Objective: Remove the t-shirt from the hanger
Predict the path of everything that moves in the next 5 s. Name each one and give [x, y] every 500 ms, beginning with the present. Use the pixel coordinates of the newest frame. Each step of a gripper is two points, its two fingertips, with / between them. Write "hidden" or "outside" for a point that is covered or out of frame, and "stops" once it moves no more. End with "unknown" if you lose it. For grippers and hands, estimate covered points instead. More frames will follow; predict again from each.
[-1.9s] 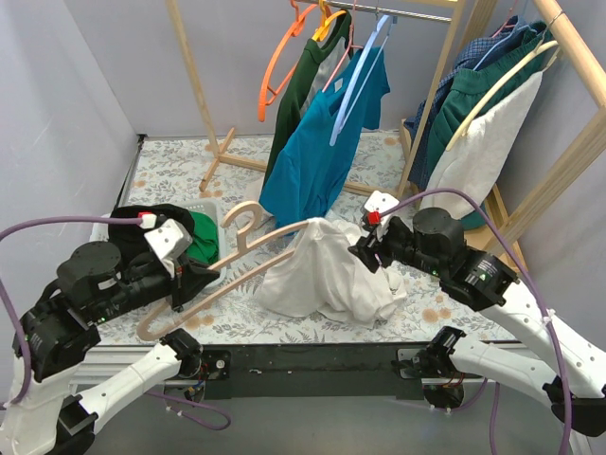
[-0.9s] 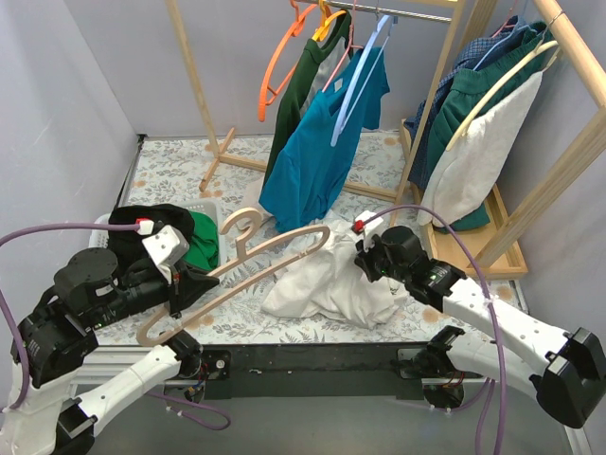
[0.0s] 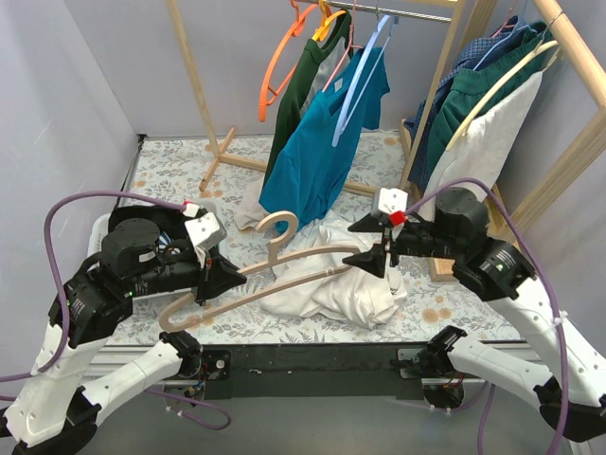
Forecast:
beige hanger: [261, 277] [264, 281] [262, 282] [287, 261] [336, 192] [399, 131] [440, 126] [423, 101] [428, 70] [424, 59] [423, 55]
robot's left gripper: [246, 275]/[247, 278] [244, 281]/[246, 284] [239, 282]/[240, 286] [206, 236]/[234, 269] [196, 203]/[236, 225] [201, 206]/[240, 229] [203, 207]/[241, 229] [209, 208]/[246, 231] [211, 210]/[248, 233] [205, 214]/[242, 237] [206, 219]/[242, 243]
robot's right gripper: [342, 259]/[347, 229] [335, 273]/[332, 247] [332, 265]/[332, 263] [351, 266]/[351, 266] [401, 231]/[402, 230] [442, 197]/[442, 197] [471, 193]/[471, 193] [429, 161]/[430, 161] [427, 128]/[427, 128] [418, 106]/[419, 106] [418, 101]/[419, 101]

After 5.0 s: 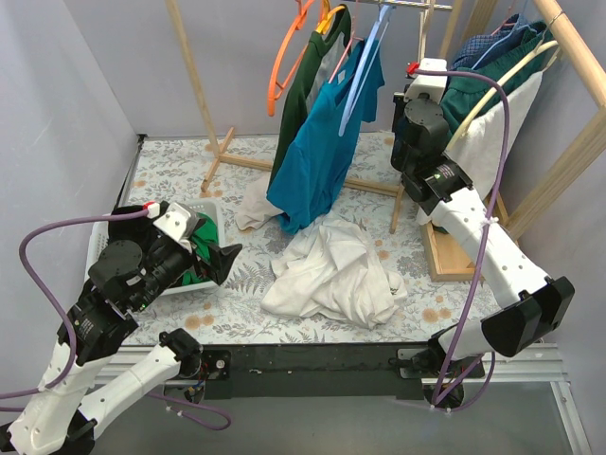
beige hanger: [423, 55] [419, 55] [417, 52] [417, 53] [414, 54] [412, 55] [407, 53] [400, 48] [399, 45] stops
robot's left gripper: [206, 219]/[242, 243] [208, 219]/[243, 245] [208, 220]/[243, 245] [209, 221]/[243, 247] [208, 223]/[242, 249] [208, 229]/[242, 255] [205, 232]/[239, 258] stops
robot's right gripper: [417, 101]/[417, 101] [412, 99]/[412, 99] [411, 101]/[411, 101] [421, 98]/[421, 98] [421, 106]/[421, 106] [423, 107]/[424, 107] [413, 92]/[414, 92] [411, 86]/[411, 86] [404, 89]/[405, 89] [421, 84]/[421, 84] [414, 78]/[415, 78]

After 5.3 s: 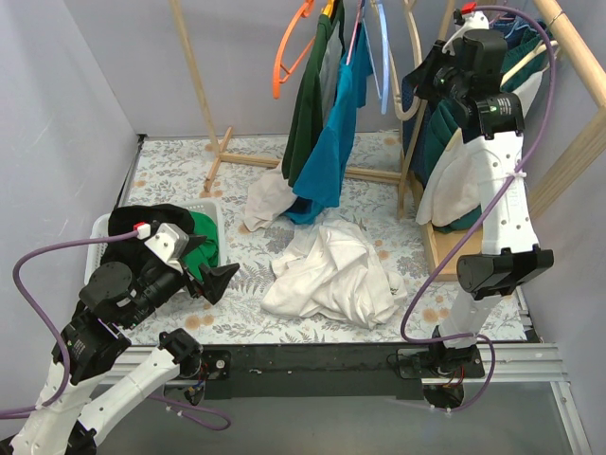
beige hanger: [402, 43] [410, 47] [422, 54] [422, 95] [420, 143] [406, 186] [392, 221] [388, 227] [385, 230] [380, 223] [374, 214]
robot's left gripper: [206, 236]/[239, 263] [207, 236]/[240, 263] [208, 237]/[240, 264] [211, 237]/[242, 265] [256, 217]/[280, 250] [295, 183]/[313, 222] [353, 191]/[358, 232] [395, 171]/[396, 207] [398, 203]/[396, 211] [401, 207]/[400, 210] [390, 194]/[389, 197]
robot's right gripper: [411, 78]/[411, 78] [414, 83]/[414, 83] [423, 101]/[423, 101] [428, 124]/[428, 124] [432, 187]/[432, 187] [422, 249]/[422, 249] [416, 269]/[417, 269] [418, 280]/[418, 279] [421, 279]/[421, 279] [422, 282]/[431, 277] [439, 279]/[449, 274]

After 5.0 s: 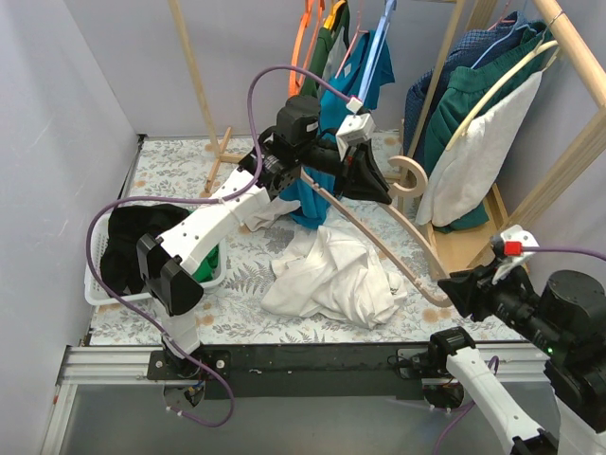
beige hanger: [375, 216] [364, 200] [340, 212] [326, 219] [322, 222] [334, 217] [352, 209] [400, 173] [466, 130] [460, 112] [438, 94]
robot's left gripper: [392, 196]/[391, 199] [378, 182]/[378, 186] [338, 198]/[337, 203] [334, 205]/[333, 210] [331, 203]/[330, 207] [330, 192]/[327, 211] [298, 164]/[309, 217] [277, 161]/[299, 207] [272, 165]/[295, 209] [271, 171]/[294, 213] [270, 174]/[293, 216]
robot's right gripper: [438, 279]/[448, 274] [438, 279]/[460, 267] [442, 267]/[472, 247] [415, 264]/[424, 250] [409, 271]/[413, 262] [417, 269]/[417, 269] [442, 264]/[442, 264] [480, 243]/[480, 243] [518, 223]/[518, 223] [482, 194]/[482, 194] [463, 148]/[463, 148]

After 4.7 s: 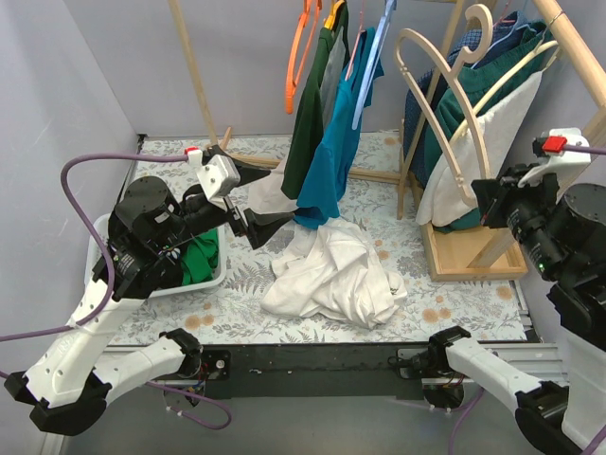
beige hanger: [451, 106] [432, 87] [435, 56] [427, 45] [421, 54] [422, 64] [420, 57] stops
robot's left gripper: [270, 171]/[294, 213] [271, 175]/[294, 217] [274, 182]/[296, 223] [272, 187]/[293, 227] [269, 192]/[291, 232] [267, 195]/[289, 235] [271, 204]/[292, 241] [297, 263]/[318, 278] [316, 264]/[343, 277] [325, 261]/[354, 273] [333, 269]/[335, 270]
robot's right gripper: [477, 179]/[477, 179] [453, 143]/[453, 143] [456, 112]/[456, 112] [443, 100]/[443, 100] [438, 110]/[438, 110] [439, 114]/[446, 114] [440, 119]/[480, 119] [429, 194]/[470, 191] [408, 243]/[442, 240] stops

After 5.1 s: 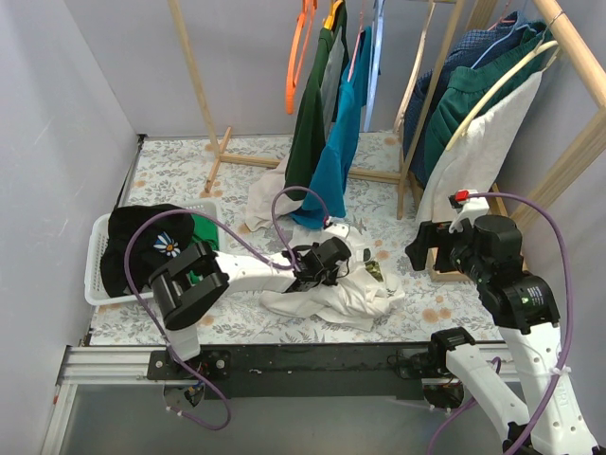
white t-shirt: [333, 281] [279, 241] [194, 183] [140, 169] [133, 189] [146, 204] [150, 196] [163, 211] [178, 233] [181, 243] [180, 249]
robot's left gripper: [329, 270]/[332, 271] [243, 183]/[246, 182] [157, 116]/[161, 114] [34, 59]/[39, 55] [54, 110]/[59, 107] [148, 153]/[153, 151] [106, 109]/[109, 106] [137, 162]/[140, 160] [144, 201]/[147, 199] [179, 232]/[181, 230] [172, 243]/[192, 222]
robot's right gripper: [407, 248]/[440, 244] [399, 250]/[430, 245] [393, 245]/[421, 240] [387, 236]/[413, 231] [384, 231]/[409, 225] [386, 234]/[411, 227] [386, 234]/[411, 227] [385, 236]/[410, 230] [383, 239]/[407, 232] stops

